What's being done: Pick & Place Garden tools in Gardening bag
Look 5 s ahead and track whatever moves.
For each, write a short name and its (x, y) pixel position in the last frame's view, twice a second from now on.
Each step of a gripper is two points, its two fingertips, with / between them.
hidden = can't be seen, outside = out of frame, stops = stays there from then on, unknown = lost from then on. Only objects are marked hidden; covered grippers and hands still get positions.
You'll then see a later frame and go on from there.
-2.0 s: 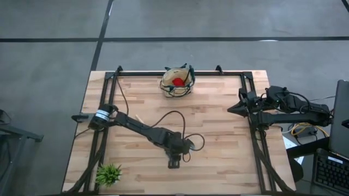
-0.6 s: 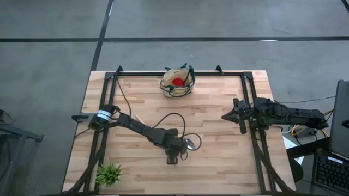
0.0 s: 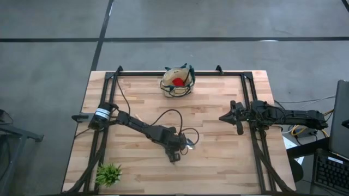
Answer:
robot's left gripper: (178, 149)/(178, 150) (180, 146)/(180, 146) (183, 144)/(183, 144) (184, 131)/(184, 131) (178, 130)/(179, 132) (179, 139)/(181, 145) (180, 141)/(181, 147) (182, 142)/(183, 147) (182, 144)/(182, 145) (187, 148)/(187, 148) (194, 146)/(194, 146)

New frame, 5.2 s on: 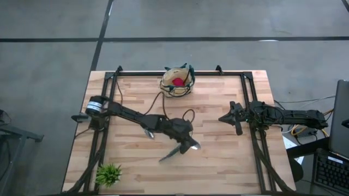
pruning shears: (172, 152) (183, 140) (179, 124) (170, 102) (155, 83) (159, 77) (163, 75) (165, 73) (165, 74) (162, 80) (160, 84)
wide trowel with wooden handle: (189, 139) (189, 139) (192, 137) (196, 134) stops
robot's left gripper: (196, 144)/(196, 144) (193, 132)/(193, 132) (184, 116)/(184, 116) (170, 87)/(170, 87) (159, 63)/(159, 63) (159, 56)/(159, 56) (162, 52)/(162, 52) (166, 50)/(166, 50) (167, 51)/(167, 51) (165, 62)/(165, 62) (152, 62)/(152, 62)

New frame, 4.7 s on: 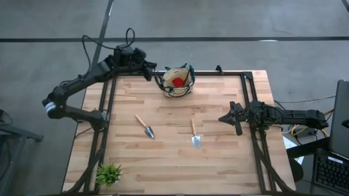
robot's left gripper: (156, 64)/(156, 64) (156, 63)/(156, 63) (166, 68)/(166, 68) (164, 77)/(164, 77) (165, 74)/(165, 75) (169, 82)/(169, 85) (179, 97)/(179, 101) (186, 103)/(186, 105) stops
robot's right gripper: (218, 120)/(218, 120) (218, 120)/(218, 120) (218, 120)/(218, 120) (218, 120)/(218, 120) (218, 120)/(218, 120) (218, 120)/(218, 120) (218, 120)/(218, 120) (218, 120)/(218, 120) (218, 118)/(218, 118) (223, 103)/(223, 103) (219, 104)/(219, 104)

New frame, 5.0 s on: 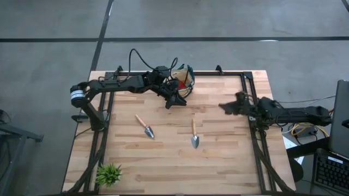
wide trowel with wooden handle: (195, 134) (195, 134) (194, 134) (194, 134) (193, 134) (192, 133) (187, 126) (183, 119) (180, 112) (179, 104) (178, 100)
robot's left gripper: (186, 102)/(186, 104) (186, 103)/(186, 105) (186, 104)/(186, 107) (186, 105)/(185, 108) (185, 105)/(185, 108) (184, 106)/(184, 109) (184, 107)/(183, 110) (180, 96)/(179, 100) (176, 95)/(175, 101) (175, 101)/(173, 106) (172, 99)/(170, 104)
robot's right gripper: (219, 104)/(219, 104) (210, 132)/(210, 133) (201, 138)/(204, 138) (194, 141)/(197, 141) (192, 142)/(195, 142) (191, 139)/(193, 139) (192, 140)/(192, 140) (184, 129)/(184, 129) (181, 115)/(181, 115) (180, 106)/(180, 106) (180, 106)/(180, 106)

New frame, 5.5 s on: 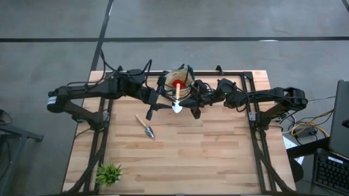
wide trowel with wooden handle: (177, 99) (177, 98) (177, 99) (174, 98) (171, 97) (171, 96) (172, 96) (173, 97) (174, 98) (180, 90) (180, 89)
robot's left gripper: (176, 101)/(174, 106) (176, 101)/(176, 102) (176, 98)/(176, 98) (174, 93)/(174, 93) (171, 87)/(171, 88) (172, 87)/(172, 87) (173, 87)/(173, 87) (175, 86)/(175, 87) (174, 83)/(174, 84) (170, 79)/(170, 81) (170, 79)/(170, 82)
robot's right gripper: (179, 103)/(179, 103) (179, 102)/(179, 102) (180, 98)/(180, 100) (182, 95)/(180, 96) (183, 90)/(181, 87) (178, 86)/(177, 84) (177, 85)/(177, 83) (177, 85)/(177, 85) (177, 85)/(177, 85) (181, 82)/(181, 82) (178, 80)/(178, 80)

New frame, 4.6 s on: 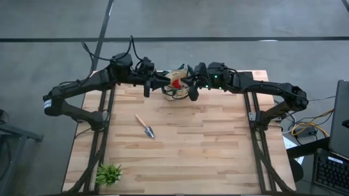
robot's left gripper: (170, 79)/(170, 81) (170, 79)/(170, 82) (170, 79)/(170, 82) (169, 81)/(169, 84) (168, 84)/(168, 87) (161, 92)/(162, 95) (156, 113)/(156, 116) (154, 123)/(153, 125) (153, 126)/(151, 129) (150, 128)/(148, 131) (147, 130)/(147, 131)
robot's right gripper: (181, 80)/(181, 80) (177, 78)/(177, 78) (176, 81)/(176, 81) (178, 86)/(178, 86) (177, 89)/(178, 88) (173, 85)/(176, 81) (172, 83)/(174, 79) (176, 84)/(178, 81) stops

